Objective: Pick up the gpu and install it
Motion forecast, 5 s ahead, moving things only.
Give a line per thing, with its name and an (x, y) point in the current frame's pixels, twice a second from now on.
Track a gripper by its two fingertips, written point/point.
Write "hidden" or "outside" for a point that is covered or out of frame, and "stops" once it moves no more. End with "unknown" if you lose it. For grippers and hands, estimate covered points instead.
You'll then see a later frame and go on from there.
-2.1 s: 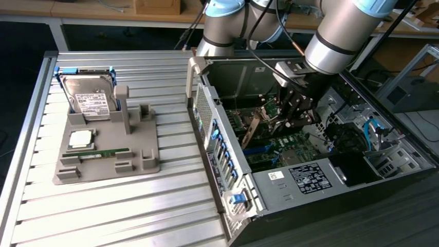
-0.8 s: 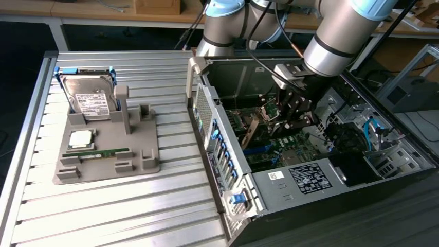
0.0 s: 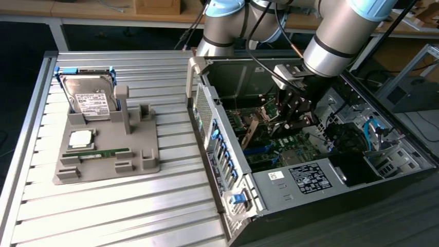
graphics card with metal bracket: (270, 134) (268, 135) (267, 135) (266, 136) (265, 136) (264, 136) (263, 136) (262, 137) stops
gripper: (281, 125)/(285, 130) (281, 125)/(285, 130) (280, 125)/(284, 131) (278, 126)/(282, 131) (275, 126)/(278, 132) (273, 127)/(276, 132) (273, 127)/(276, 132) (273, 127)/(276, 133) stops

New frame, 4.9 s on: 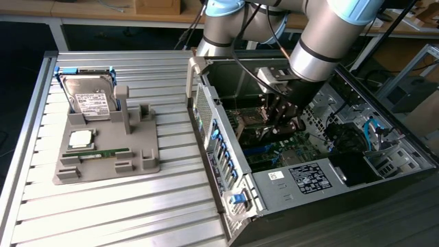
gripper: (271, 130)/(274, 135) (270, 130)/(273, 135) (270, 130)/(273, 136) (268, 130)/(272, 136) (267, 131)/(270, 137) (266, 131)/(269, 137) (264, 132)/(267, 137) stops

